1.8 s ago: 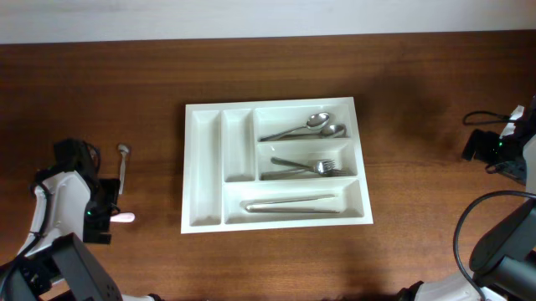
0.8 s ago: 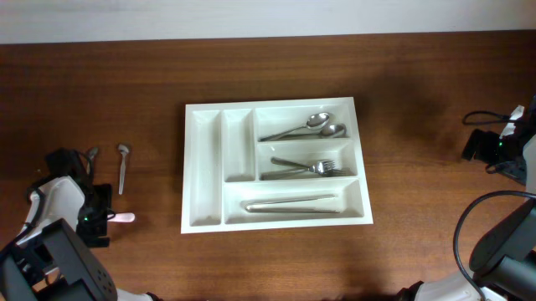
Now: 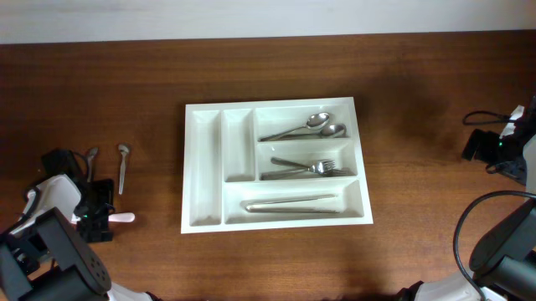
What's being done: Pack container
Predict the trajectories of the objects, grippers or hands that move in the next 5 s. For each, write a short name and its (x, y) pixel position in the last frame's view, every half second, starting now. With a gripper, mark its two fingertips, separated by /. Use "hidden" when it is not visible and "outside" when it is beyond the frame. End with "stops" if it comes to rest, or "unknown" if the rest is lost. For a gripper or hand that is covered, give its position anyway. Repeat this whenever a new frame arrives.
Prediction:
pink plastic knife: (102, 218) (102, 218) (102, 219) (110, 194) (163, 137) (219, 124) (232, 138) (234, 148) stops
robot's left gripper: (108, 239)/(109, 201) (107, 233)/(108, 208) (107, 220)/(107, 220) (101, 211)/(102, 208) (178, 131)/(181, 130) (228, 134)/(231, 133) (228, 141)/(233, 141) (222, 139)/(241, 138) (169, 114)/(212, 105) (148, 151)/(186, 129) (82, 168)/(117, 139)

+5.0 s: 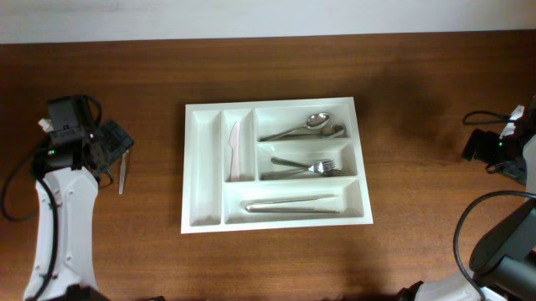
robot's left gripper: (82, 168)/(117, 139) (88, 161)/(127, 144) (104, 164)/(143, 157) (105, 163)/(145, 161) (104, 158)/(144, 159) (108, 164)/(147, 165) (108, 164)/(147, 164) (108, 166)/(146, 165) (113, 166)/(150, 164) (116, 166)/(149, 163) (131, 162)/(135, 162)

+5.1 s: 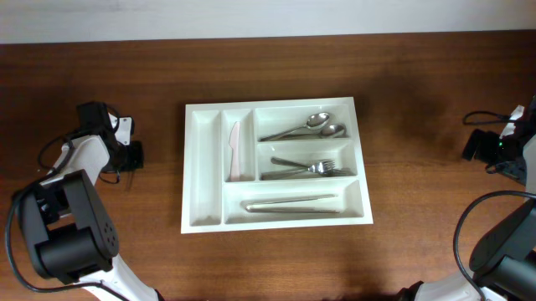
small metal teaspoon: (132, 165) (132, 153) (143, 134) (174, 143) (200, 152) (205, 161) (209, 167) stops
robot's left gripper: (132, 162)/(134, 161) (131, 162)/(131, 162) (149, 112)/(149, 112) (198, 128)/(198, 128) (200, 144)/(200, 144) (194, 145)/(208, 144) (158, 114)/(191, 112) (80, 133)/(126, 123) (25, 165)/(69, 145) (50, 168)/(92, 154) (69, 172)/(109, 161)

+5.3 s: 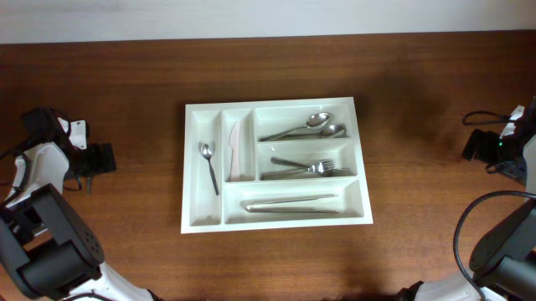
small metal teaspoon: (90, 171) (93, 170) (96, 170) (98, 169) (105, 158) (143, 135) (194, 139) (209, 170) stops
robot's left gripper: (73, 170)/(112, 162) (80, 174)/(118, 167) (87, 170)/(108, 166) (97, 167)/(97, 167) (99, 161)/(99, 161) (155, 118)/(155, 118) (203, 136)/(203, 136) (192, 146)/(205, 145) (173, 112)/(211, 113) (133, 97)/(186, 103) (109, 170)/(169, 174)

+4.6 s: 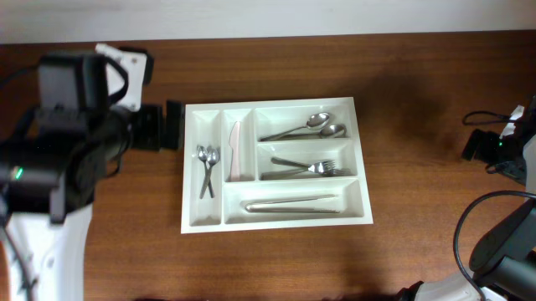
robot's left gripper: (127, 109)/(182, 115) (103, 187)/(165, 190) (74, 281)/(143, 294) (101, 296)/outside (103, 296)/outside (97, 265)/(165, 294) (102, 226)/(172, 247) (117, 188)/(178, 203) (119, 180)/(176, 189) (124, 181)/(173, 181) (135, 191)/(180, 190)

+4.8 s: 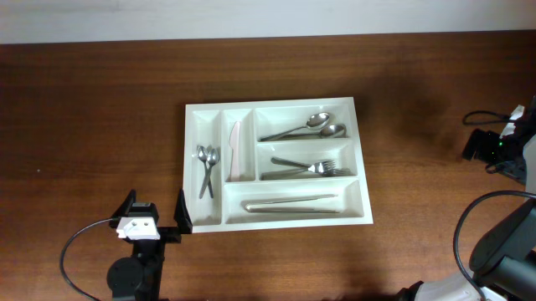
robot's right gripper: (469, 155)/(509, 174) (469, 155)/(509, 174) (469, 155)/(509, 174) (469, 155)/(509, 174) (469, 155)/(509, 174) (489, 119)/(530, 138) (482, 74)/(534, 86) (431, 142)/(494, 141) (414, 162)/(474, 157) (399, 173)/(453, 169) (384, 177)/(433, 173)

